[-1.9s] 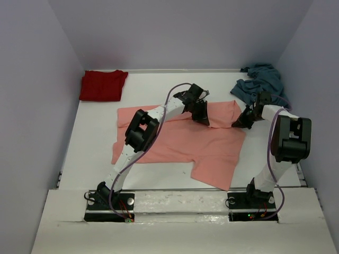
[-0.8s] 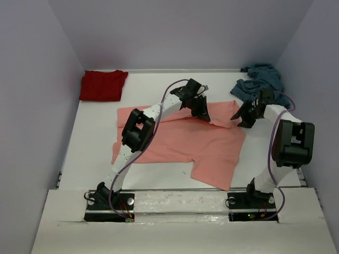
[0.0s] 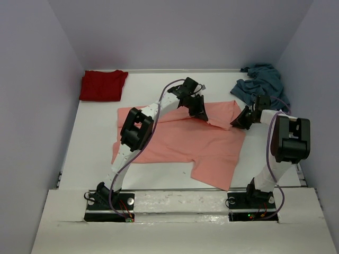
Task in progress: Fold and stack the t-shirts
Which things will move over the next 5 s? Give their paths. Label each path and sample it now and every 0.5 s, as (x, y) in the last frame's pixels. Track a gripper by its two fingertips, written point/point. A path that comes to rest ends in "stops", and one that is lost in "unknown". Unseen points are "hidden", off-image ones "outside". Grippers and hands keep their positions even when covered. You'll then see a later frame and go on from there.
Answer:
robot's left gripper: (208, 120)/(208, 120) (208, 119)/(208, 119) (207, 119)/(208, 119) (203, 101)/(204, 100) (192, 126)/(198, 123) (200, 131)/(207, 129) (198, 129)/(205, 129) (200, 128)/(207, 127) (203, 125)/(210, 125) (206, 125)/(208, 125) (207, 118)/(207, 118)
robot's right gripper: (231, 124)/(232, 125) (231, 112)/(234, 115) (230, 114)/(233, 118) (230, 120)/(233, 124) stops

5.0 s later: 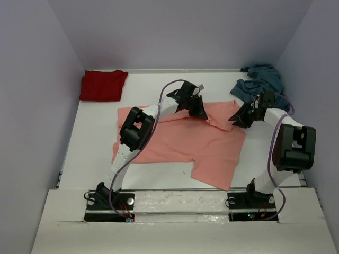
robot's left gripper: (207, 118)/(207, 118) (198, 117)/(198, 117) (194, 125)/(204, 120) (198, 115)/(210, 108) (190, 109)/(201, 102) (176, 111)/(188, 104) (175, 118)/(187, 112) stops
robot's right gripper: (229, 120)/(233, 124) (229, 120)/(232, 123) (228, 120)/(232, 123) (227, 127)/(230, 131) (222, 127)/(225, 131) (219, 125)/(222, 130) (220, 121)/(223, 125) (220, 119)/(223, 123) (222, 118)/(225, 123) (223, 121)/(226, 125) (222, 124)/(226, 129)

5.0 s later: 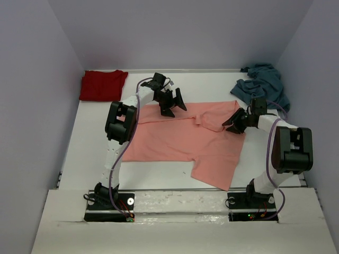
salmon pink t-shirt: (185, 139) (184, 138) (184, 138) (184, 138) (184, 138) (184, 138) (183, 137) (183, 135) (181, 134) (181, 134) (180, 128)
robot's left gripper: (175, 116)/(186, 110) (174, 116)/(185, 110) (173, 116)/(185, 109) (173, 115)/(185, 109) (173, 115)/(185, 109) (173, 115)/(184, 109) (173, 114)/(184, 107) (173, 111)/(183, 105) (170, 110)/(180, 103) (170, 110)/(180, 103) (168, 108)/(178, 101)
robot's right gripper: (222, 124)/(226, 129) (221, 126)/(223, 129) (221, 123)/(221, 123) (224, 119)/(224, 119) (228, 128)/(228, 128) (231, 124)/(231, 124) (229, 127)/(229, 127) (225, 130)/(234, 134) (226, 115)/(233, 119) (224, 114)/(224, 114) (221, 109)/(221, 109)

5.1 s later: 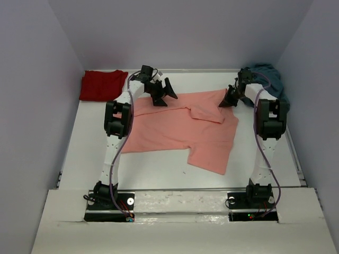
robot's left gripper: (167, 106)/(177, 99) (155, 93)/(163, 85) (136, 66)/(147, 58) (127, 142)/(138, 129) (120, 153)/(130, 139) (116, 158)/(125, 143) (114, 164)/(121, 149) (110, 161)/(117, 145) (109, 158)/(115, 142) stops
robot's right gripper: (221, 106)/(221, 106) (220, 102)/(220, 102) (225, 80)/(233, 84) (219, 131)/(226, 138) (221, 147)/(228, 155) (223, 155)/(229, 163) (222, 162)/(227, 169) (222, 165)/(225, 170) (223, 164)/(226, 169) (224, 165)/(225, 168) (222, 166)/(223, 167)

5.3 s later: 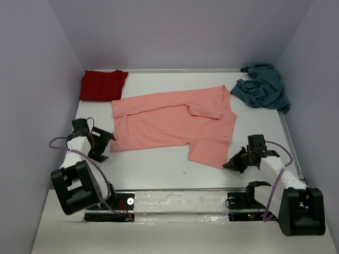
salmon pink t-shirt: (177, 123) (177, 123) (177, 123) (177, 123) (177, 122) (176, 119) (175, 116) (174, 112) (173, 110) stops
robot's left gripper: (108, 156)/(114, 141) (111, 157)/(115, 144) (112, 152)/(115, 143) (114, 147)/(114, 145) (114, 147)/(114, 147) (112, 143)/(112, 143) (110, 137)/(110, 137) (109, 129)/(109, 129) (109, 122)/(109, 122) (112, 118)/(112, 118) (112, 115)/(112, 115)
robot's right gripper: (223, 166)/(223, 166) (224, 164)/(224, 164) (224, 164)/(224, 164) (224, 163)/(224, 163) (229, 151)/(229, 151) (232, 134)/(232, 134) (234, 120)/(234, 120) (233, 108)/(233, 108) (230, 95)/(230, 95) (228, 92)/(228, 92) (227, 93)/(227, 93)

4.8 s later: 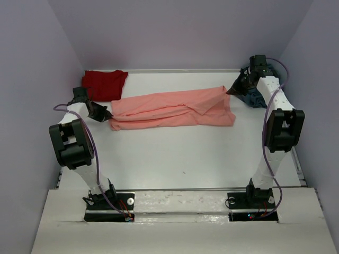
robot's left gripper: (112, 116)/(112, 116) (111, 114)/(111, 114) (112, 113)/(112, 113) (111, 110)/(111, 110) (112, 112)/(114, 108) (109, 108)/(113, 102) (105, 103)/(110, 93) (111, 121)/(117, 112) (111, 121)/(117, 113) (111, 127)/(116, 120) (112, 129)/(116, 123)
robot's right gripper: (228, 93)/(228, 93) (228, 90)/(228, 90) (227, 88)/(227, 88) (226, 91)/(226, 91) (226, 91)/(226, 91) (222, 87)/(229, 92) (222, 90)/(231, 97) (221, 109)/(230, 115) (225, 114)/(225, 114) stops

